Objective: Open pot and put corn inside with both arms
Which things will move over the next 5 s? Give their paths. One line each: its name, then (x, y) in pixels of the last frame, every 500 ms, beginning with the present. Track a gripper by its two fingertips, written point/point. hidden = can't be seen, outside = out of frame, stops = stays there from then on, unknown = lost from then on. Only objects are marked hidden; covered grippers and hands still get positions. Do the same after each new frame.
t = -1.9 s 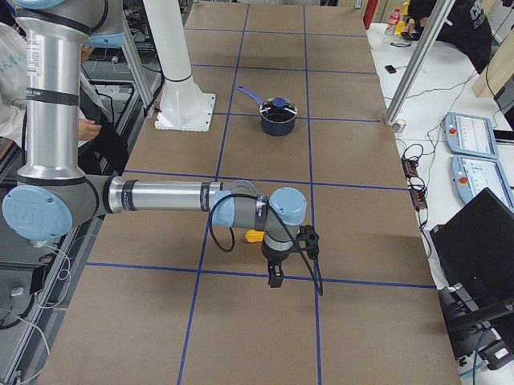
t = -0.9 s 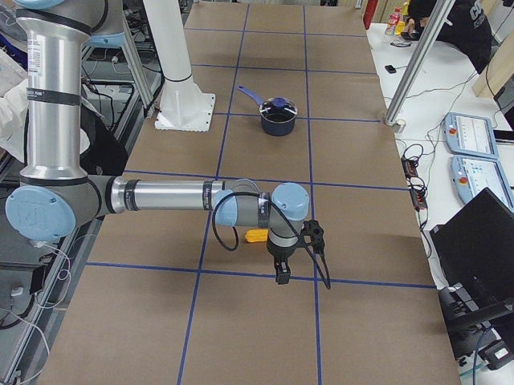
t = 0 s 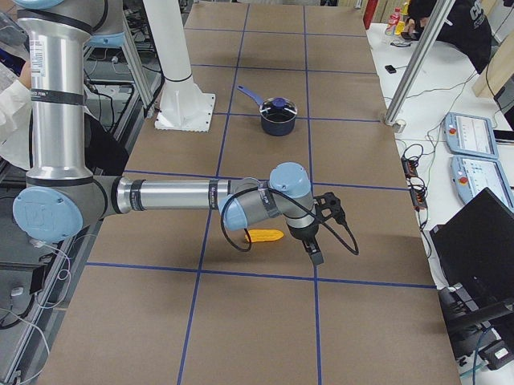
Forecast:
robot's left gripper: outside outside/(296, 4) (310, 19)/(304, 23) (309, 47)/(306, 52) (300, 70)/(298, 78) (292, 90)/(292, 101) (286, 97)/(285, 109) (283, 99)/(282, 110) (283, 100)/(282, 110) (283, 100)/(282, 108) (281, 91)/(280, 98)

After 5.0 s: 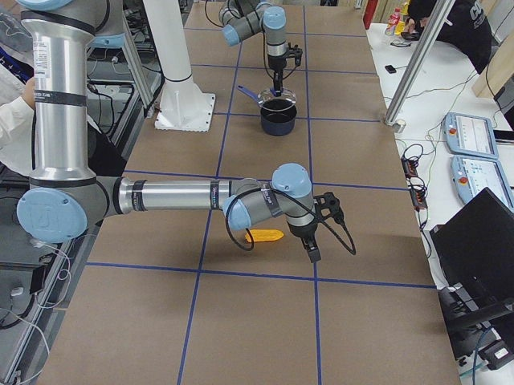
glass lid with blue knob: (277, 99) (282, 73) (283, 52) (281, 40) (277, 43) (273, 47) stops
robot's left gripper: (281, 90)/(280, 98) (286, 66)/(282, 73) (291, 41)/(286, 48) (285, 34)/(279, 39) (276, 37)/(270, 41) (276, 43)/(271, 48) (277, 46)/(272, 50) (281, 44)/(273, 51) (283, 38)/(276, 44) (293, 11)/(285, 17) outside

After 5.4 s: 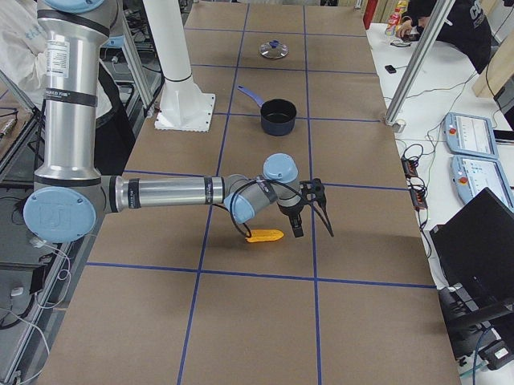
yellow corn cob: (264, 236) (264, 236) (264, 236) (265, 236) (272, 225) (286, 196) (300, 157) (295, 139) (287, 127) (280, 116) (277, 117)
robot's right gripper: (297, 211)/(303, 235) (280, 213)/(283, 235) (265, 222)/(269, 244) (261, 230)/(265, 249) (266, 228)/(268, 236) (289, 190)/(292, 198) (298, 153)/(300, 161) (296, 120)/(297, 127) (285, 102)/(285, 109) (281, 99)/(281, 107) (283, 94)/(284, 112)

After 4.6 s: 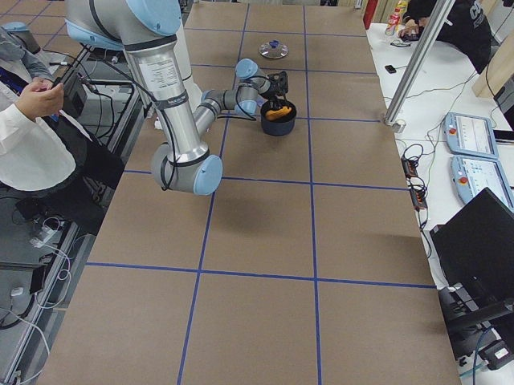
robot's right gripper: (281, 98)/(281, 108) (286, 95)/(287, 112) (306, 112)/(307, 129) (317, 150)/(323, 167) (310, 203)/(319, 226) (279, 241)/(281, 268) (272, 245)/(272, 273) stops

